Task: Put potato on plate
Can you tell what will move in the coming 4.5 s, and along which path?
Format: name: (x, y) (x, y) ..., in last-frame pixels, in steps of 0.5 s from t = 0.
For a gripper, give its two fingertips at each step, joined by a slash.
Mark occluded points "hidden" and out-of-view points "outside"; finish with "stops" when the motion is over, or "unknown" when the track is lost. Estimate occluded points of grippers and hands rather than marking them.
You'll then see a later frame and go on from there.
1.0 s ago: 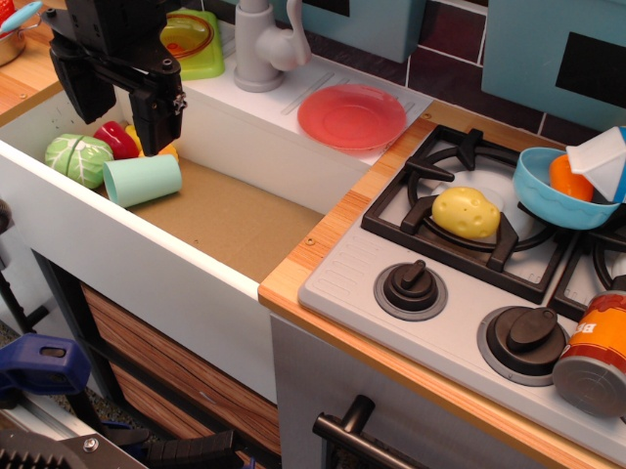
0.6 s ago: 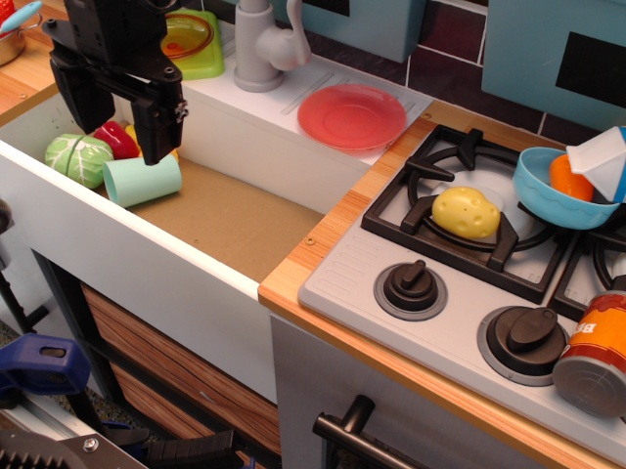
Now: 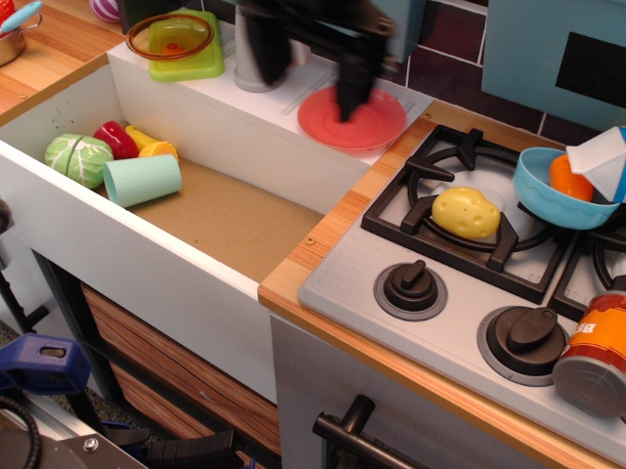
yellow potato: (466, 212) (466, 212) (466, 212) (466, 212) (466, 211) (469, 209) (457, 181) (414, 124) (346, 65) (325, 77)
blue bowl: (565, 189) (566, 188) (568, 186) (563, 177) (561, 171) stops
orange toy food: (572, 179) (573, 179) (575, 179) (575, 173) (574, 167) stops
black robot gripper: (271, 81)/(346, 118) (396, 137)/(472, 174) (438, 166)/(511, 201) (451, 176)/(522, 209) (439, 192)/(510, 225) (433, 208)/(501, 241) (422, 180)/(485, 211) (380, 122)/(442, 154) (317, 65)/(369, 97) (298, 78)/(346, 107)

